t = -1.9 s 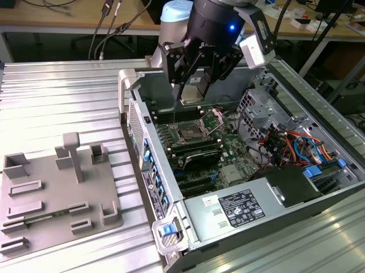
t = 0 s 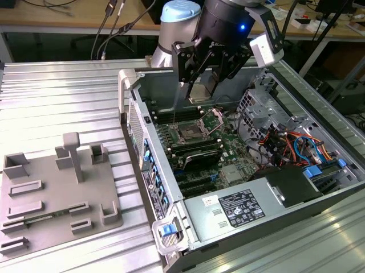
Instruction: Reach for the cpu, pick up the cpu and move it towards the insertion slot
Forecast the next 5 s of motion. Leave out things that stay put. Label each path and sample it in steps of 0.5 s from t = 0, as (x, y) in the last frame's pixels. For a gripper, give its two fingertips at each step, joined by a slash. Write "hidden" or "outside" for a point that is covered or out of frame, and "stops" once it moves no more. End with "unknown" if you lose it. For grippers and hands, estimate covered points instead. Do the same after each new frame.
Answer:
square silver CPU chip: (200, 93) (202, 92) (206, 92) (207, 89) (205, 86) (206, 84) (206, 83) stops
gripper: (207, 93)/(187, 95) (208, 92)/(188, 94) (213, 92)/(193, 94) (214, 89)/(195, 91) (211, 86)/(193, 88) (212, 84)/(195, 86) (212, 83)/(195, 85) stops

